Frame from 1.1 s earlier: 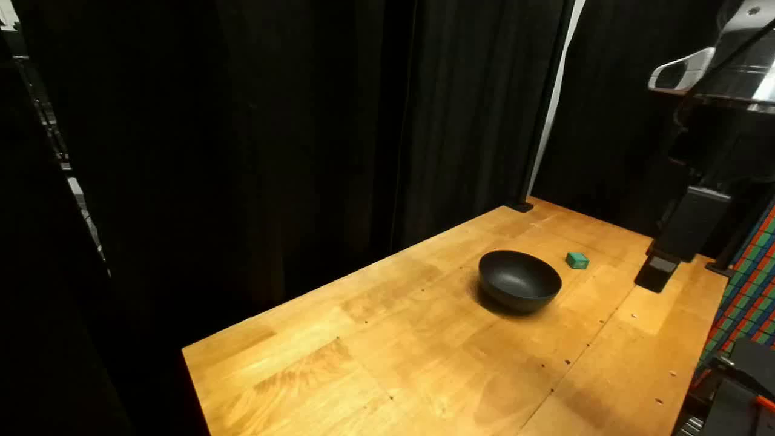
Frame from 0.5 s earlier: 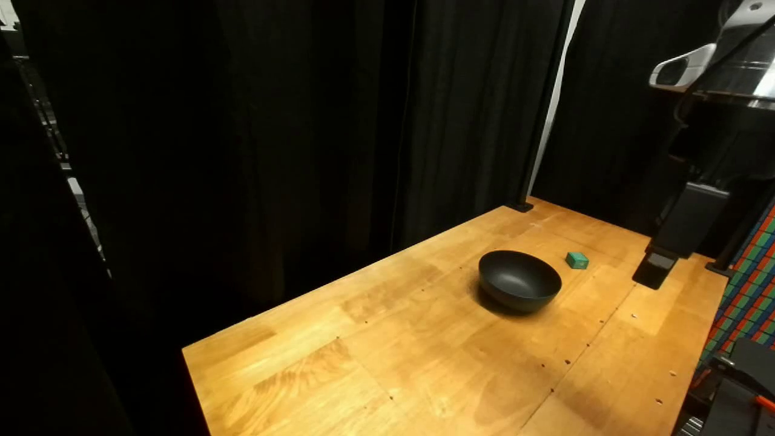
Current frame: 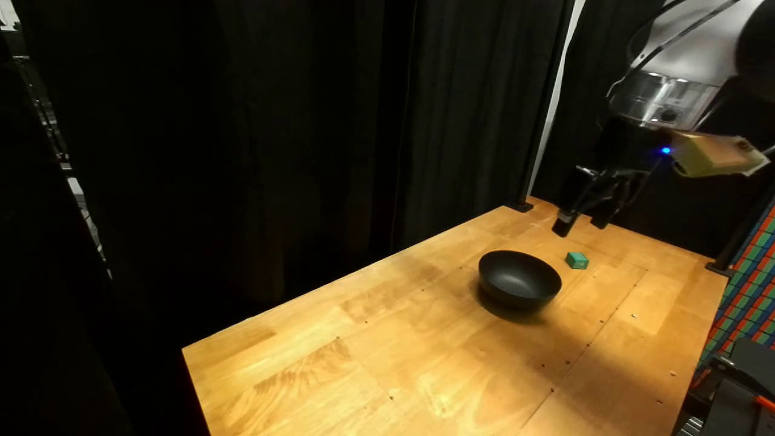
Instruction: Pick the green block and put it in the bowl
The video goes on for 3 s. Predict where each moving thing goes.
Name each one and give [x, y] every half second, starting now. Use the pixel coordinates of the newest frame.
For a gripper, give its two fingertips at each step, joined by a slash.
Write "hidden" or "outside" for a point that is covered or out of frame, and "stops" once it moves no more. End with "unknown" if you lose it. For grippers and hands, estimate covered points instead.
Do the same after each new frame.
green block: [578, 260] [578, 260] [578, 260] [578, 260] [573, 253] [565, 239] [557, 226]
gripper: [595, 225]/[560, 233] [581, 204]/[542, 205] [600, 215]/[561, 210] [601, 246]/[563, 238] [595, 264]/[566, 256] [587, 262]/[565, 255] [575, 225]/[552, 216]

